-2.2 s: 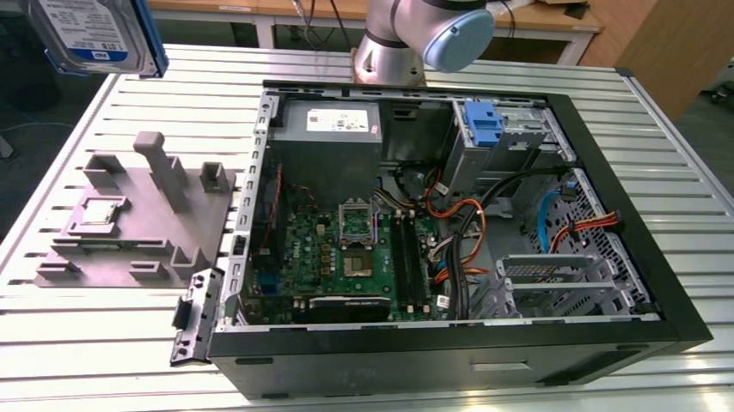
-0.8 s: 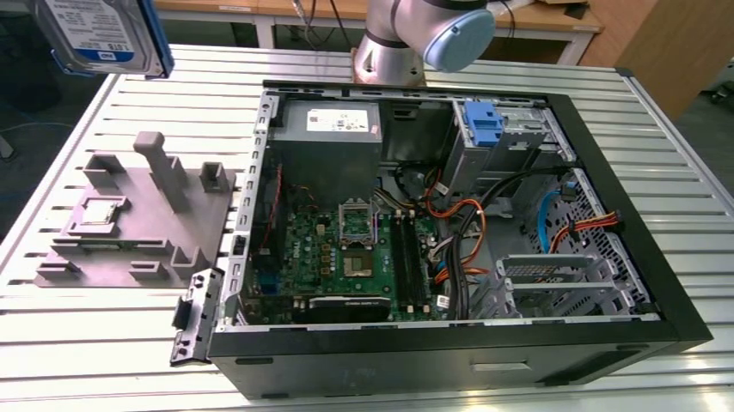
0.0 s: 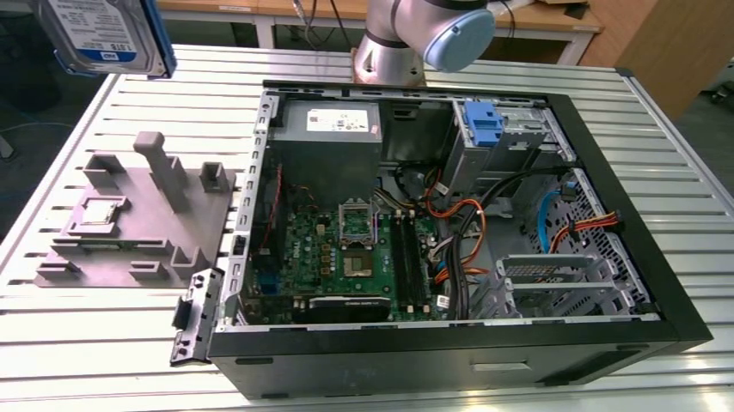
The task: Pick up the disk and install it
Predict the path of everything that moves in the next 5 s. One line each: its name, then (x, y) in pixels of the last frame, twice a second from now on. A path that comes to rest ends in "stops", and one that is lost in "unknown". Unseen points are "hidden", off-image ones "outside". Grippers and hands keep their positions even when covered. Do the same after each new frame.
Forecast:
hard disk in blue caddy: (102, 30) (104, 30) (106, 30) (108, 30) (111, 30) (115, 30) (120, 30) (124, 30) (128, 30) (133, 30) (135, 30)

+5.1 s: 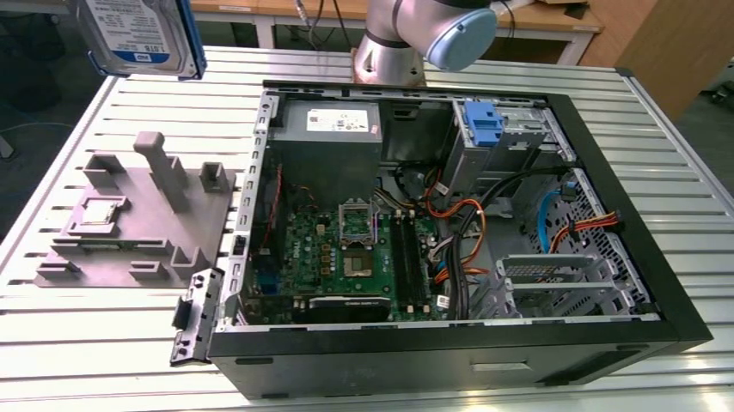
hard disk in blue caddy: (135, 30) (136, 30) (136, 30) (137, 30) (139, 30) (142, 30) (144, 30) (146, 30) (148, 30) stops

